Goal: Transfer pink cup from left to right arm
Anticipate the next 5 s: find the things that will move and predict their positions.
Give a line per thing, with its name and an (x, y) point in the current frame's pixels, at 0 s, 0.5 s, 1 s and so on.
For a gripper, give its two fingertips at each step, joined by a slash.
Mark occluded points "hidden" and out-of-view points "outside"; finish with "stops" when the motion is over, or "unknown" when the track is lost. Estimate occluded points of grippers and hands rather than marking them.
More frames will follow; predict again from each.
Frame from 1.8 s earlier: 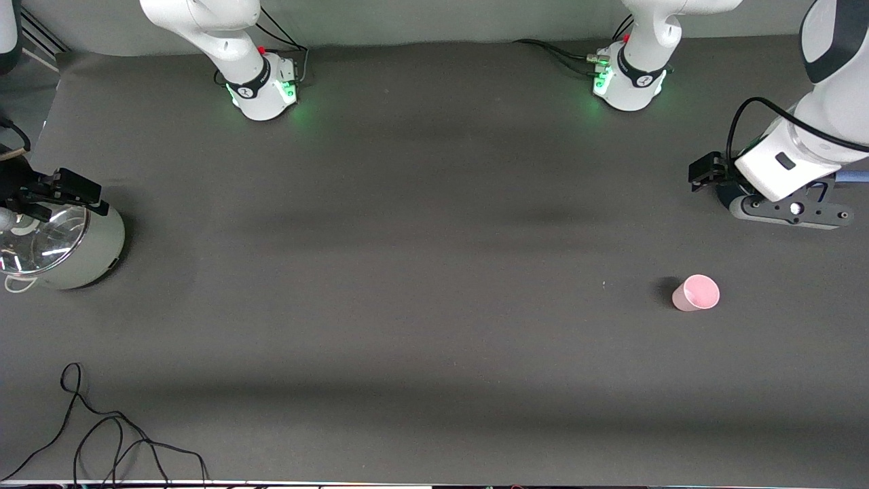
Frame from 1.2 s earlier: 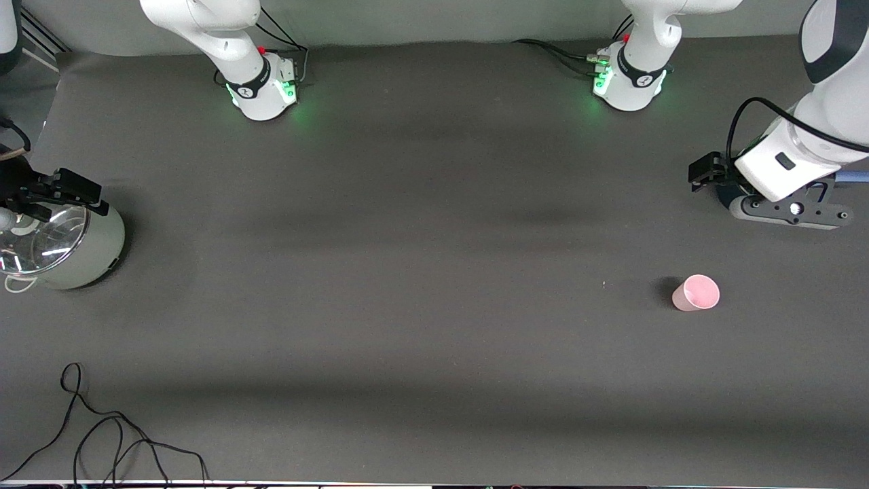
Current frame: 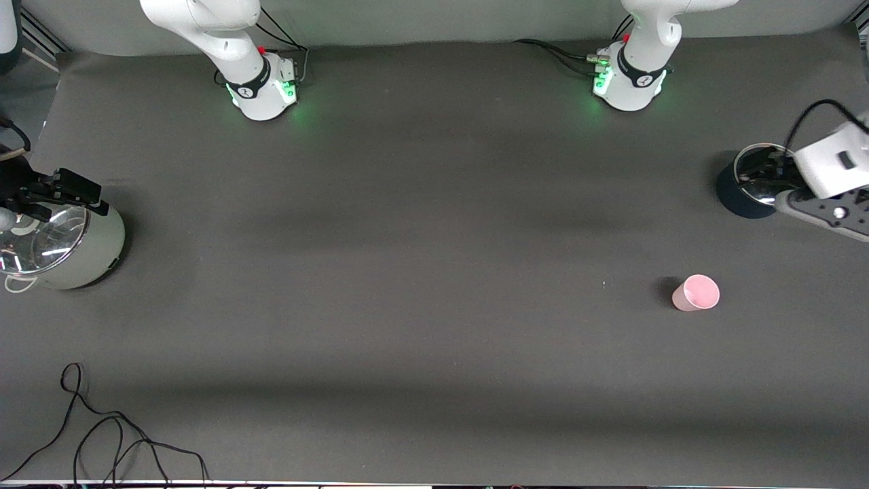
pink cup: (697, 293) (697, 293) (697, 293) (697, 293) (697, 293) (697, 293) (697, 293) (696, 294) (691, 297) (673, 309) (628, 339)
robot's left gripper: (741, 183)/(795, 202) (784, 196)/(822, 232) (780, 222)/(799, 263) (750, 243)/(761, 282) (723, 262)/(735, 299) (711, 269)/(724, 305) (693, 274)/(706, 310) (685, 278)/(698, 314) (677, 282)/(688, 314) (660, 296)/(669, 323) (619, 325)/(629, 354)

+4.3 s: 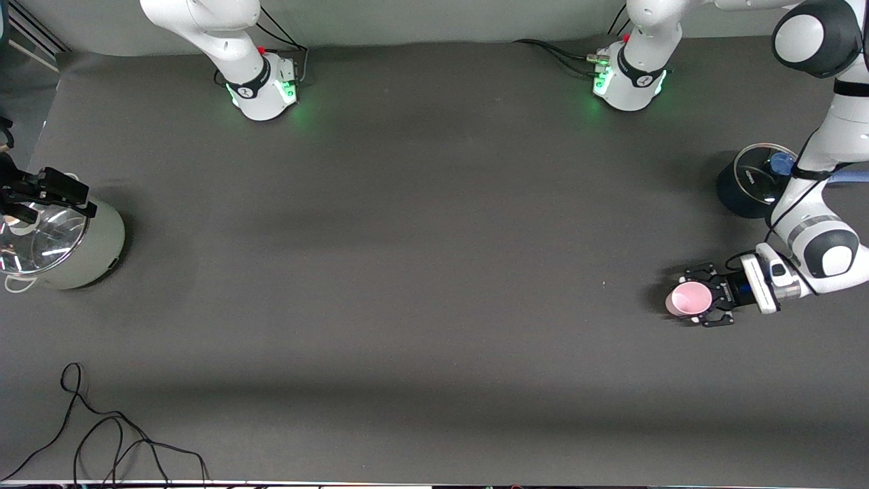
pink cup: (688, 299) (644, 329) (599, 358) (518, 338) (437, 316) (377, 295) (353, 275) (329, 255) (316, 244) (319, 246) (324, 250)
robot's left gripper: (669, 291)/(678, 318) (634, 310)/(642, 338) (577, 350)/(591, 379) (511, 373)/(532, 399) (404, 333)/(432, 356) (343, 289)/(370, 315) (301, 249)/(324, 277) (295, 244)/(319, 273) (295, 244)/(319, 273) (298, 247)/(322, 275) (305, 253)/(330, 281)
robot's right gripper: (37, 218)/(92, 213) (37, 218)/(92, 213) (39, 220)/(93, 214) (40, 220)/(94, 215) (40, 221)/(95, 215) (37, 221)/(92, 216) (41, 223)/(96, 218) (73, 228)/(128, 218) (102, 239)/(158, 224) (181, 253)/(238, 239) (240, 241)/(295, 235)

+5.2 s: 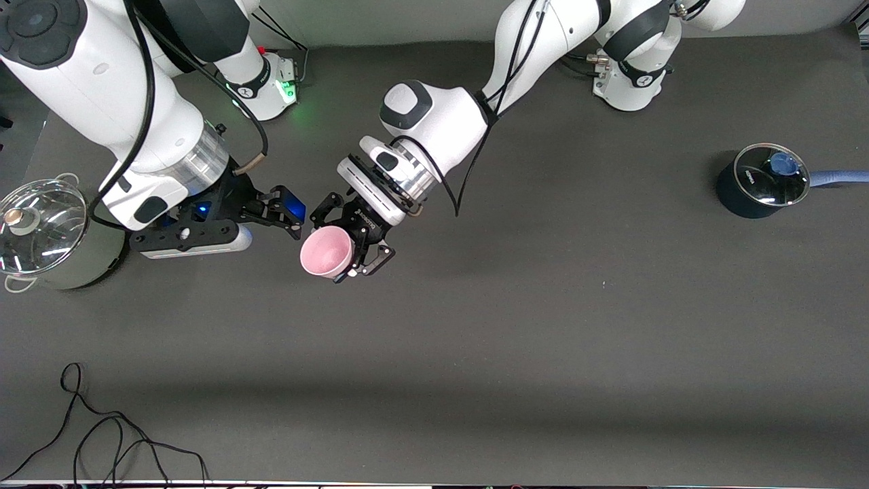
pink cup: (327, 253) (328, 253) (331, 253) (335, 254) (333, 254) (330, 254) (326, 253) (316, 257) (294, 270) (253, 280) (178, 284)
robot's left gripper: (306, 255)/(332, 282) (308, 256)/(334, 283) (309, 257)/(335, 283) (313, 258)/(339, 284) (312, 258)/(338, 284) (308, 256)/(334, 283) (305, 254)/(331, 281) (304, 254)/(331, 282) (303, 247)/(341, 285) (332, 250)/(369, 286) (384, 264)/(417, 302)
robot's right gripper: (242, 241)/(297, 236) (256, 264)/(310, 260) (263, 273)/(316, 270) (268, 273)/(319, 270) (279, 269)/(327, 268) (294, 268)/(320, 268) (310, 265)/(314, 264) (310, 265)/(314, 264) (282, 277)/(285, 277) (243, 293)/(246, 292) (172, 299)/(175, 298)

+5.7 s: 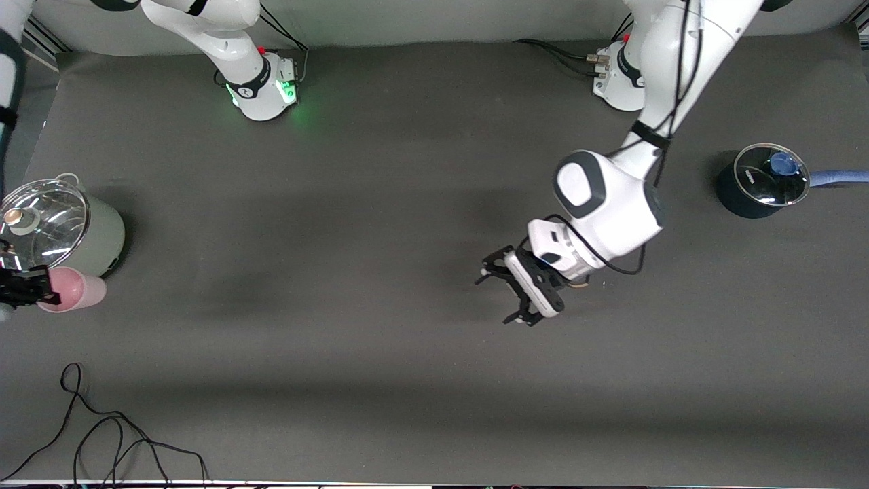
pink cup: (71, 289) (98, 309) (139, 327) (151, 332) stops
robot's left gripper: (480, 285)/(506, 321) (611, 278)/(631, 317) (718, 223)/(747, 264) (729, 189)/(786, 204) (715, 187)/(775, 197) (708, 179)/(765, 187) (698, 173)/(754, 181) (739, 189)/(795, 194) (713, 170)/(771, 171) (725, 187)/(786, 189) (737, 189)/(798, 192)
robot's right gripper: (52, 301)/(56, 300) (81, 326)/(83, 324) (127, 341)/(129, 339) (139, 343)/(141, 341) (129, 351)/(145, 341) (76, 345)/(112, 323) (38, 269)/(85, 255) (58, 213)/(106, 206) (67, 204)/(117, 199) (64, 203)/(115, 201) (58, 201)/(109, 200)

